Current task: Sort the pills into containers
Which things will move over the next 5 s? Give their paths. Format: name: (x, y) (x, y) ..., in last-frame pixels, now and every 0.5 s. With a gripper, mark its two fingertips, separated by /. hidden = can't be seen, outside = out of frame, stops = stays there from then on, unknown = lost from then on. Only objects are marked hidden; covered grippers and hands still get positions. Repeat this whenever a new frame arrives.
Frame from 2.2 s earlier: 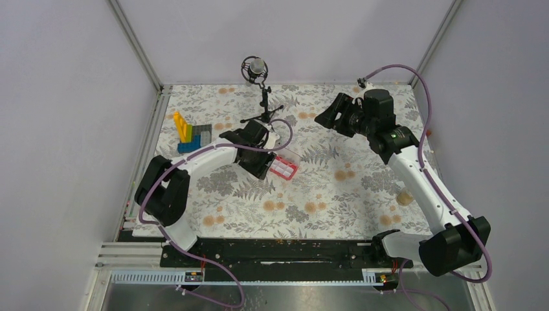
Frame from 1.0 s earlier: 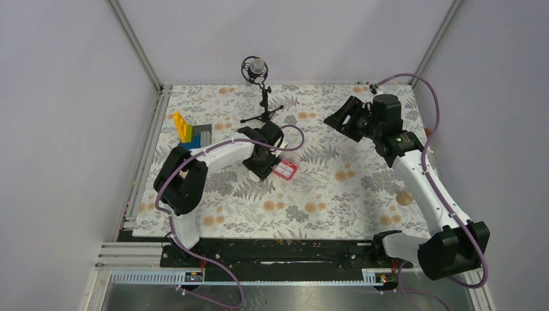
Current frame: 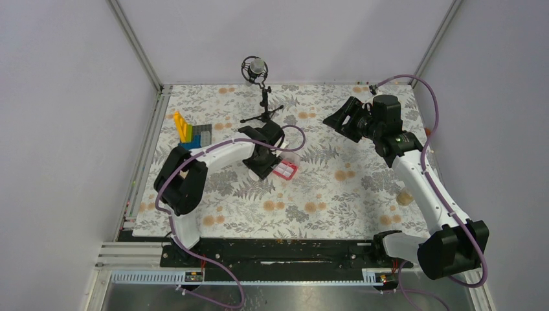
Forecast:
white pill bottle: (257, 174) hidden hidden (290, 122) (302, 99) (305, 95) (310, 100) (316, 120) (315, 158) (309, 170) hidden
robot's left gripper: (253, 171)/(262, 179) (251, 171)/(261, 179) (258, 161)/(267, 170) (286, 129)/(295, 139) (307, 103)/(314, 114) (311, 102)/(316, 115) (310, 105)/(317, 119) (281, 111)/(299, 127) (262, 132)/(284, 139) (265, 144)/(285, 148) (273, 145)/(290, 146)
robot's right gripper: (325, 121)/(336, 128) (325, 120)/(336, 128) (321, 118)/(334, 124) (312, 102)/(319, 106) (298, 99)/(310, 93) (297, 108)/(310, 99) (297, 108)/(309, 101) (311, 124)/(324, 121) (307, 163)/(319, 160) (300, 170)/(314, 167) (305, 168)/(326, 163)

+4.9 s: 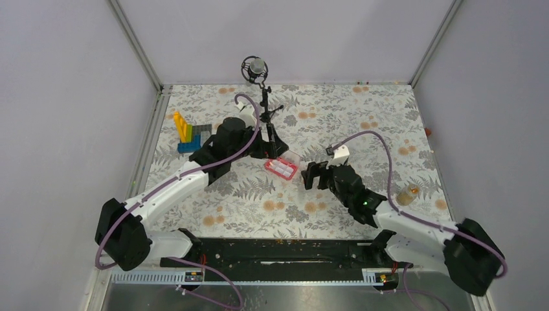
robot's left gripper: (269, 145)/(287, 146) (285, 150)/(295, 150) (289, 168)/(295, 169) (290, 173)/(296, 174) (287, 159)/(292, 159) (293, 162)/(299, 162) (297, 167)/(303, 165) (299, 168)/(303, 167) (301, 168)/(304, 168) (300, 163)/(303, 163) (293, 161)/(301, 161)
robot's right gripper: (303, 171)/(324, 165) (318, 146)/(331, 147) (317, 164)/(326, 164) (315, 182)/(323, 183) (321, 176)/(331, 177) (314, 158)/(324, 163) (312, 164)/(319, 168) (309, 168)/(315, 171) (310, 169)/(315, 172) (311, 164)/(316, 168) (310, 153)/(318, 159)

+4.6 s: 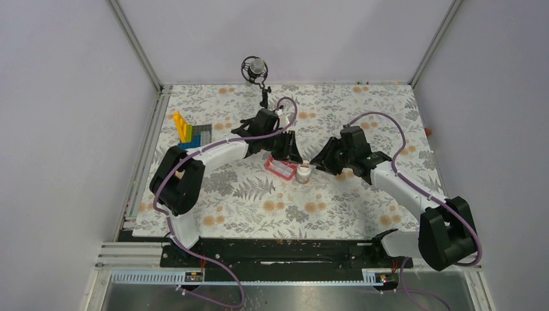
robot's left gripper: (299, 162)/(302, 162) (291, 157)/(301, 157) (298, 137)/(307, 136) (292, 140)/(302, 140) (281, 153)/(290, 152) (292, 154)/(297, 152) (298, 164)/(303, 162) (298, 169)/(302, 167) (299, 167)/(301, 166) stops
robot's right gripper: (311, 162)/(317, 166) (311, 147)/(319, 154) (324, 144)/(335, 152) (326, 146)/(338, 156) (314, 150)/(328, 159) (308, 154)/(317, 159) (307, 162)/(314, 166) (307, 164)/(312, 167) stops

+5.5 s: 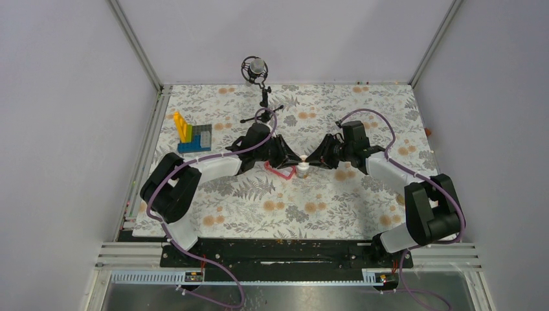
white pill bottle: (303, 167) (301, 163) (299, 160) (299, 160) (300, 159) (300, 159) hidden (298, 140) stops
robot's left gripper: (298, 163)/(301, 161) (297, 160)/(300, 158) (295, 156)/(297, 154) (291, 157)/(300, 152) (259, 141)/(274, 136) (237, 143)/(252, 136) (232, 142)/(247, 134) (231, 141)/(246, 134) (227, 139)/(247, 131) (229, 136)/(249, 128) (230, 135)/(250, 127)
robot's right gripper: (306, 161)/(309, 163) (305, 158)/(307, 160) (302, 154)/(304, 156) (300, 146)/(310, 153) (299, 171)/(310, 172) (296, 173)/(299, 173) (293, 159)/(295, 159) (301, 155)/(307, 156) (360, 142)/(382, 154) (408, 176)/(425, 197) (407, 184)/(422, 202)

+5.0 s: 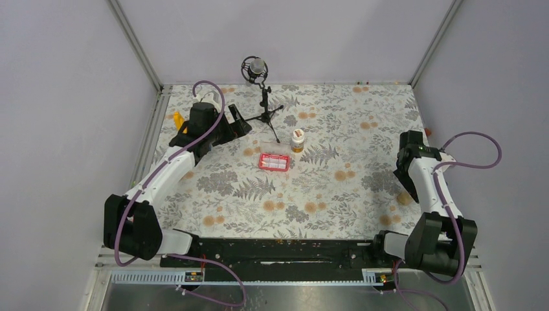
clear bottle of amber pills: (407, 196) (406, 194) (374, 183) (333, 168) (301, 153) (296, 146) (293, 139) (290, 132) (288, 128) (282, 124) (281, 123)
robot's left gripper: (230, 135)/(250, 127) (230, 135)/(251, 126) (235, 132)/(255, 126) (273, 142)/(288, 150) (296, 153)/(304, 166) (300, 156)/(304, 163) (298, 143)/(305, 149) (296, 136)/(303, 141) (296, 132)/(297, 137) (287, 123)/(293, 128) (287, 122)/(293, 127)
robot's right gripper: (407, 184)/(421, 201) (409, 184)/(417, 193) (398, 178)/(405, 187) (331, 156)/(339, 161) (305, 145)/(312, 147) (299, 143)/(307, 145) (291, 126)/(304, 131) (295, 123)/(302, 126) (292, 120)/(296, 118) (284, 104)/(298, 107) (281, 106)/(289, 108)

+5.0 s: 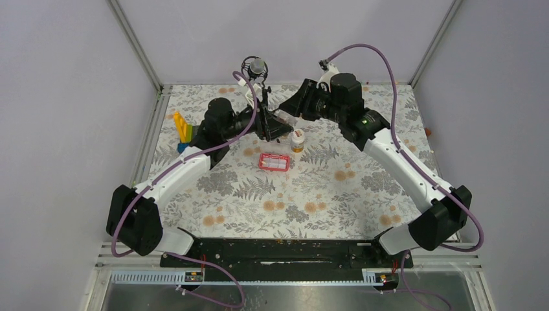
robot's right gripper: (281, 106)/(289, 108) (290, 108)/(291, 105) (277, 104)/(293, 106) (284, 106)/(293, 106) (286, 120)/(294, 110) (279, 105)/(294, 107) (280, 105)/(294, 107) (285, 108)/(292, 107) (288, 108)/(302, 105) (286, 104)/(300, 105) (301, 107)/(311, 107)

